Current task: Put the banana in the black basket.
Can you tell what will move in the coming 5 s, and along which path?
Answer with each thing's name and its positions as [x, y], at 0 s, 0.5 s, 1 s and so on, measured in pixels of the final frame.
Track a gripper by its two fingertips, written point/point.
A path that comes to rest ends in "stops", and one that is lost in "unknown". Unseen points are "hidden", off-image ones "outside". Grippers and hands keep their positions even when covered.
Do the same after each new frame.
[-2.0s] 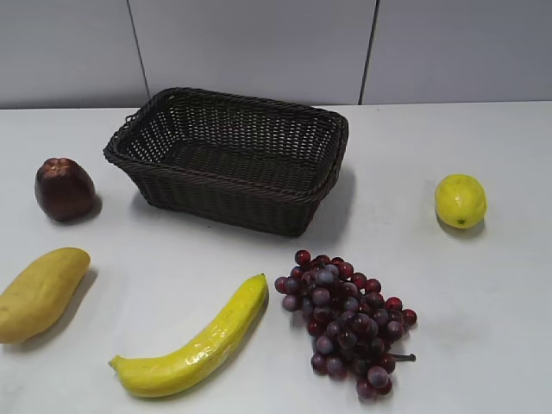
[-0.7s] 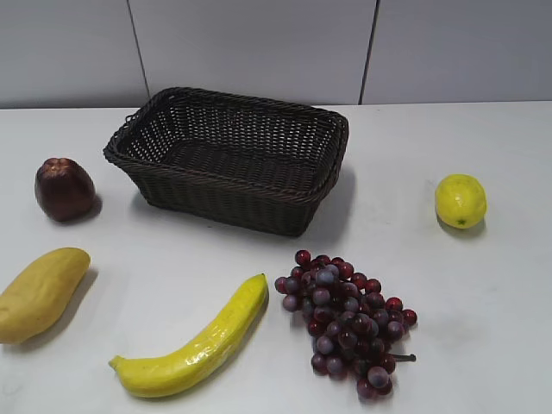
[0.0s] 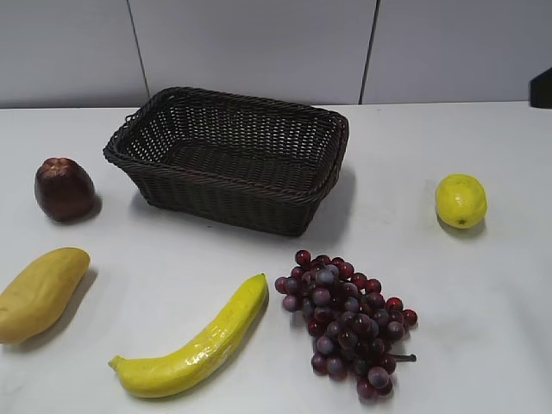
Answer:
yellow banana: [200, 350] [200, 350] [200, 350] [200, 350] [200, 350] [195, 353] [191, 354] [195, 365] [188, 334] [169, 264] [159, 198]
robot's right gripper: outside [371, 140]/[425, 126] [234, 225]/[296, 203] [196, 302]/[264, 289] [191, 314]/[254, 319] [185, 332]/[245, 338] [178, 340]/[236, 343] [186, 347]/[241, 350] [198, 347]/[231, 348] [162, 298]/[199, 293] [138, 166]/[176, 161]

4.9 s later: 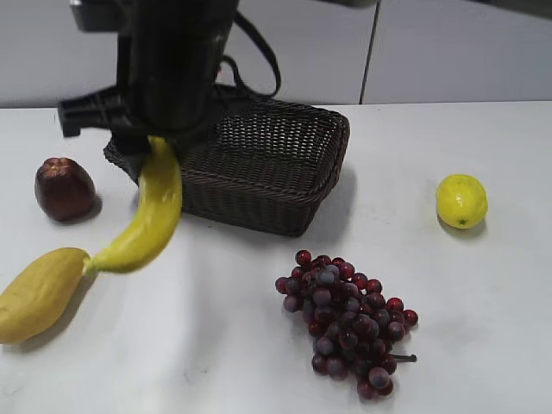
yellow banana: [154, 205] [188, 158] [222, 111] [238, 139] [246, 158] stops
robot's right gripper: [135, 196]/[173, 190] [201, 41]/[233, 46] [220, 65]/[246, 64] [219, 95]/[256, 90] [233, 75]/[278, 65] [286, 72]/[335, 52] [384, 98]/[436, 74] [472, 215]/[529, 188] [534, 299]/outside outside outside

